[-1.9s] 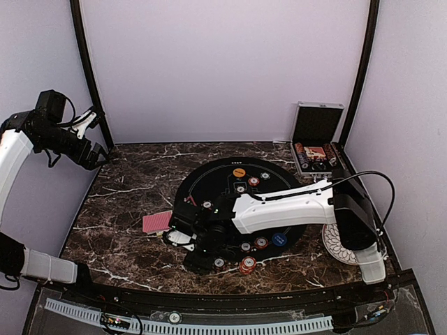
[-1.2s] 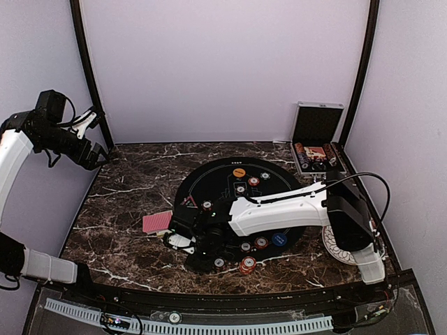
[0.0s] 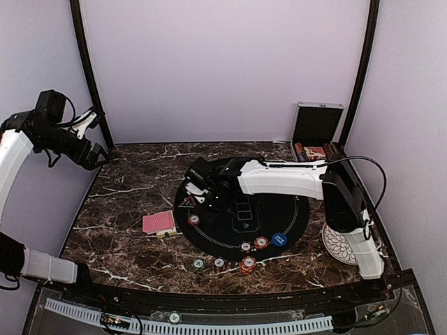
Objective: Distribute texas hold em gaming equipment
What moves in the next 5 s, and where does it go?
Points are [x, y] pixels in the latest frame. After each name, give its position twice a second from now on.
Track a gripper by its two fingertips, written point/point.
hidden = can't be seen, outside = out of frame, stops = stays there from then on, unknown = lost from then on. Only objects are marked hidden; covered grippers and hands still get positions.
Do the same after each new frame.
left gripper: [107, 163]/[112, 156] [107, 164]/[112, 158] [107, 165]/[112, 159] [110, 180]/[115, 173] stops
right gripper: [203, 217]/[213, 221] [202, 221]/[213, 225] [202, 221]/[213, 225] [190, 265]/[203, 269] [191, 268]/[206, 272] [193, 267]/[206, 271] [193, 267]/[205, 270] [193, 266]/[205, 269] [193, 265]/[205, 268] [227, 238]/[238, 242] [263, 227]/[273, 226]

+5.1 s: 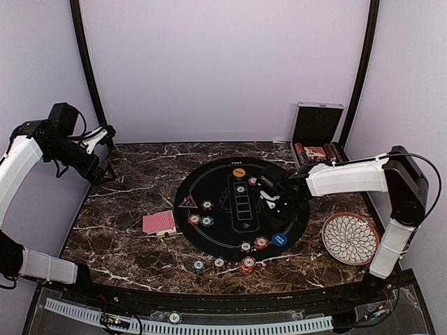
left gripper: [112, 181]/[117, 175] [112, 182]/[117, 175] [113, 186]/[118, 179] [118, 199]/[124, 193] [128, 217]/[135, 212] [140, 229]/[147, 220] [146, 233]/[151, 219] [147, 233]/[152, 218] [149, 234]/[153, 217] [152, 235]/[154, 217] [154, 237]/[155, 217]
right gripper: [273, 225]/[284, 223] [279, 225]/[289, 221] [279, 224]/[291, 221] [268, 215]/[280, 210] [250, 202]/[261, 195] [242, 198]/[255, 192] [242, 198]/[254, 191] [242, 198]/[254, 192] stops

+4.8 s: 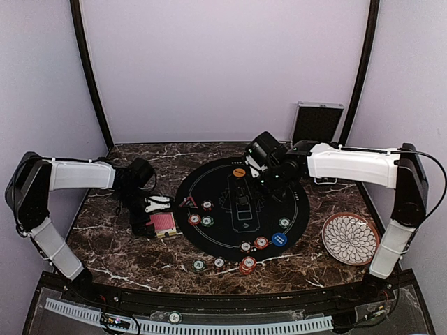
red-backed card deck: [159, 222] [160, 223] [160, 223] [160, 222] [159, 222] [159, 221] [160, 211] [164, 191] [168, 187] [171, 188] [174, 188]
red-backed playing card: [159, 221] [160, 222] [160, 222] [160, 222] [159, 221] [159, 220] [160, 211] [164, 190] [168, 187] [172, 187] [175, 188]
left gripper: [154, 237]/[155, 217] [155, 237]/[156, 218] [155, 237]/[156, 218] [155, 233]/[154, 217] [155, 232]/[153, 216] [154, 230]/[152, 214] [155, 221]/[153, 205] [160, 204]/[156, 185] [164, 201]/[160, 181] [167, 202]/[163, 181] [170, 202]/[167, 181]
right gripper: [242, 200]/[254, 193] [242, 203]/[255, 196] [244, 206]/[256, 199] [244, 205]/[256, 198] [243, 204]/[256, 198] [243, 204]/[255, 198] [233, 202]/[243, 193] [206, 194]/[211, 180] [195, 193]/[197, 178] [192, 196]/[191, 179] [188, 198]/[184, 180]

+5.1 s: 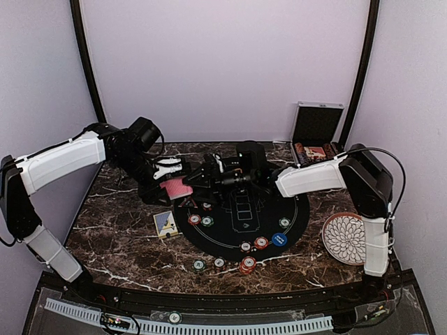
right gripper: [187, 198]/[182, 181] [178, 198]/[174, 181] [177, 197]/[174, 186] [176, 196]/[173, 186] [176, 196]/[172, 187] [176, 200]/[172, 190] [176, 201]/[172, 191] [176, 202]/[172, 191] stops

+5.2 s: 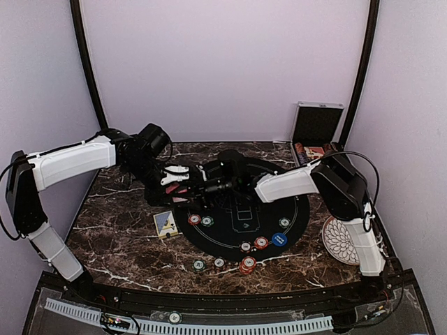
red-backed card deck: [176, 193] [176, 194] [176, 194] [175, 194] [176, 195] [177, 195] [177, 195] [177, 195] [176, 195] [172, 196] [167, 197]
red-backed playing card: [177, 193] [177, 193] [177, 194] [177, 193] [178, 194] [181, 194] [182, 195] [182, 195] [183, 194] [191, 186] [200, 177]
left gripper: [174, 205]/[171, 185] [175, 206]/[172, 186] [174, 206]/[172, 186] [173, 205]/[170, 185] [174, 206]/[171, 186] [173, 206]/[171, 186] [173, 207]/[171, 187] [172, 207]/[170, 187] [172, 207]/[170, 187] [169, 209]/[167, 188] [165, 210]/[163, 190]
right gripper: [172, 204]/[170, 193] [176, 205]/[173, 193] [179, 205]/[177, 193] [179, 204]/[176, 189] [178, 203]/[174, 189] [183, 200]/[179, 189] [189, 196]/[186, 187] [191, 193]/[189, 185] [193, 192]/[192, 188] [200, 184]/[199, 181] [207, 176]/[207, 173]

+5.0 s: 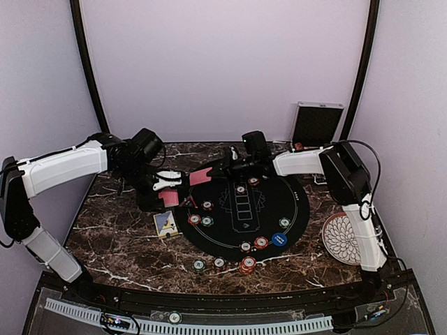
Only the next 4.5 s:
red-backed card deck: [167, 198] [167, 198] [168, 198] [169, 196] [171, 192] [172, 189] [175, 187] stops
red-backed playing card: [200, 177] [196, 186] [194, 190] stops
left gripper: [165, 210]/[163, 190] [165, 211]/[164, 190] [166, 211]/[164, 190] [167, 209]/[165, 188] [169, 206]/[167, 185] [170, 203]/[168, 181] [172, 202]/[169, 179] stops
right gripper: [207, 176]/[207, 173] [204, 185]/[200, 179] [202, 185]/[198, 176] [194, 194]/[184, 178] [185, 203]/[181, 182] [179, 201]/[175, 181] [173, 200]/[169, 185] [170, 199]/[167, 184] [169, 198]/[166, 184] [173, 199]/[170, 185]

